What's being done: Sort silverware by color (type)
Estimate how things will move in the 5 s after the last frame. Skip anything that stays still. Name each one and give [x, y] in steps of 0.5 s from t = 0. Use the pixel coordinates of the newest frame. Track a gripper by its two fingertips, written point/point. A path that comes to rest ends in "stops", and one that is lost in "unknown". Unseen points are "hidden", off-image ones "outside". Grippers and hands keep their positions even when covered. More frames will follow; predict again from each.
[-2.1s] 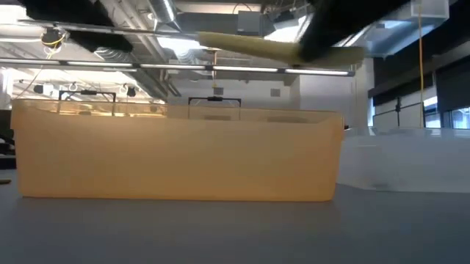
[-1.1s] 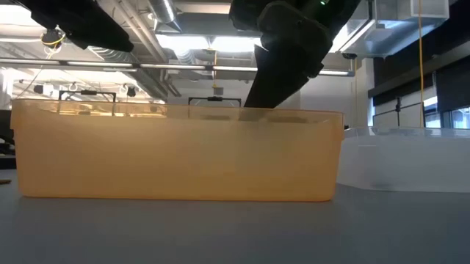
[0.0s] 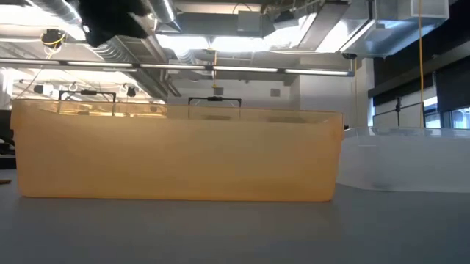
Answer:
cream-handled knife: hidden hidden hidden hidden hidden hidden [66, 20] [177, 82] [213, 123] hidden hidden
robot's left gripper: [144, 35]/[141, 15] outside outside outside outside outside [122, 18]/[122, 16] [180, 91]/[179, 92] [178, 141]/[176, 141] [167, 79]/[167, 77] [110, 109]/[118, 111]

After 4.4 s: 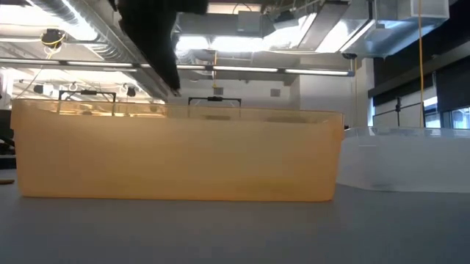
cream-handled knife: hidden hidden hidden hidden hidden [163, 72] [184, 89] hidden hidden hidden hidden
robot's left gripper: [176, 89]/[175, 86] [121, 94]/[128, 94] [110, 150]/[120, 150] [104, 172]/[113, 173] [110, 167]/[111, 168] [169, 88]/[170, 86] [181, 80]/[178, 78] [184, 110]/[181, 104] [167, 91]/[169, 91] [147, 119]/[150, 121] [138, 150]/[140, 153]
robot's right gripper: outside outside outside outside outside outside outside outside/[317, 2] [315, 23]/[302, 21] [294, 107]/[287, 98] [293, 124]/[288, 116]

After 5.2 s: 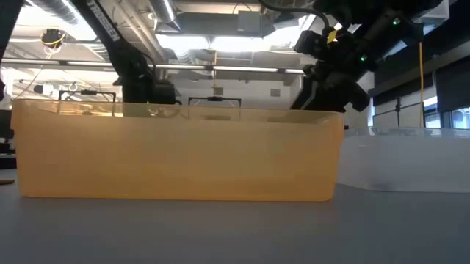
cream-handled knife: hidden hidden hidden hidden hidden hidden [194, 47] [200, 87] hidden hidden hidden
robot's left gripper: [136, 162]/[138, 165] [143, 156]/[145, 158] [134, 161]/[137, 162] [136, 166]/[137, 166] [139, 159]/[140, 159] [166, 103]/[166, 102] [198, 48]/[197, 46] [202, 92]/[201, 90] [193, 89]/[191, 78] [129, 90]/[134, 88] [116, 119]/[121, 121]
robot's right gripper: [294, 125]/[289, 117] [293, 124]/[287, 117] [291, 122]/[286, 116] [289, 120]/[284, 113] [289, 120]/[284, 113] [289, 120]/[284, 113] [285, 111]/[282, 103] [327, 73]/[313, 69] [384, 42]/[351, 44] [380, 50]/[350, 51] [360, 62]/[337, 58]

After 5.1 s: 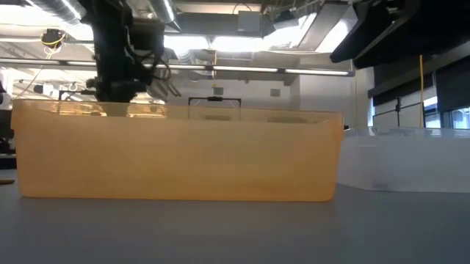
slim metal utensil: hidden hidden hidden hidden hidden [208, 87] [237, 96] [247, 116] hidden hidden hidden
robot's left gripper: [116, 124]/[121, 126] [121, 148]/[123, 150] [120, 168]/[123, 169] [124, 163]/[124, 163] [166, 115]/[166, 115] [211, 83]/[212, 83] [244, 88]/[245, 88] [250, 111]/[250, 111] [240, 126]/[241, 126] [229, 91]/[231, 90] [171, 65]/[174, 61]
robot's right gripper: [353, 66]/[333, 61] [322, 85]/[312, 79] [321, 106]/[310, 100] [322, 108]/[311, 102] [321, 108]/[311, 102] [317, 104]/[307, 98] [315, 102]/[305, 95] [316, 103]/[306, 97] [316, 102]/[305, 96] [315, 102]/[305, 95] [344, 84]/[325, 78]

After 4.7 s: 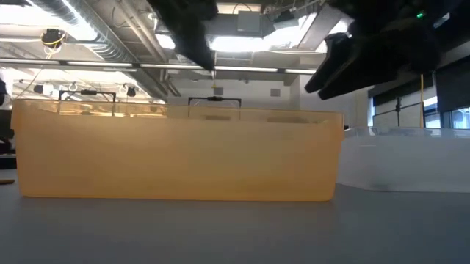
bronze metal spoon: [5, 181] [5, 181] [5, 181] [5, 181] [5, 181] [6, 183] [7, 176] [12, 126] [35, 77] [77, 55] [151, 77]
robot's left gripper: [211, 70]/[213, 68] [138, 66]/[140, 60] [18, 42]/[21, 28] outside outside outside outside outside outside [91, 59]/[91, 58] [164, 80]/[165, 80]
robot's right gripper: [321, 97]/[309, 91] [356, 79]/[333, 75] [357, 79]/[334, 75] [352, 81]/[330, 73] [367, 76]/[337, 73] [358, 56]/[329, 56] [357, 56]/[329, 58] [354, 61]/[328, 60] [351, 25]/[326, 26] [356, 41]/[330, 40] [366, 66]/[339, 60]

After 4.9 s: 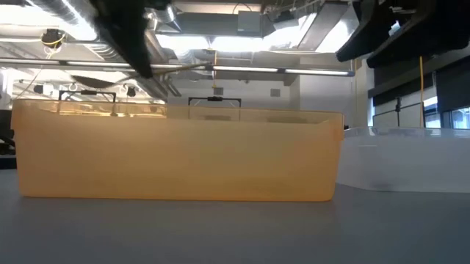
bronze metal spoon: [136, 76] [211, 81] hidden hidden hidden hidden hidden hidden hidden hidden hidden
robot's left gripper: [149, 78]/[149, 78] [214, 80]/[215, 80] [233, 111]/[233, 111] [232, 127]/[233, 128] [179, 102]/[181, 100] [109, 130]/[109, 130] [77, 120]/[75, 119] [76, 136]/[70, 136] [83, 158]/[76, 160] [90, 150]/[83, 150] [93, 172]/[86, 177]
robot's right gripper: [367, 65]/[340, 60] [337, 105]/[322, 94] [313, 126]/[304, 117] [313, 127]/[302, 122] [310, 125]/[300, 120] [310, 125]/[300, 120] [305, 121]/[296, 116] [301, 117]/[292, 111] [299, 115]/[290, 109] stops

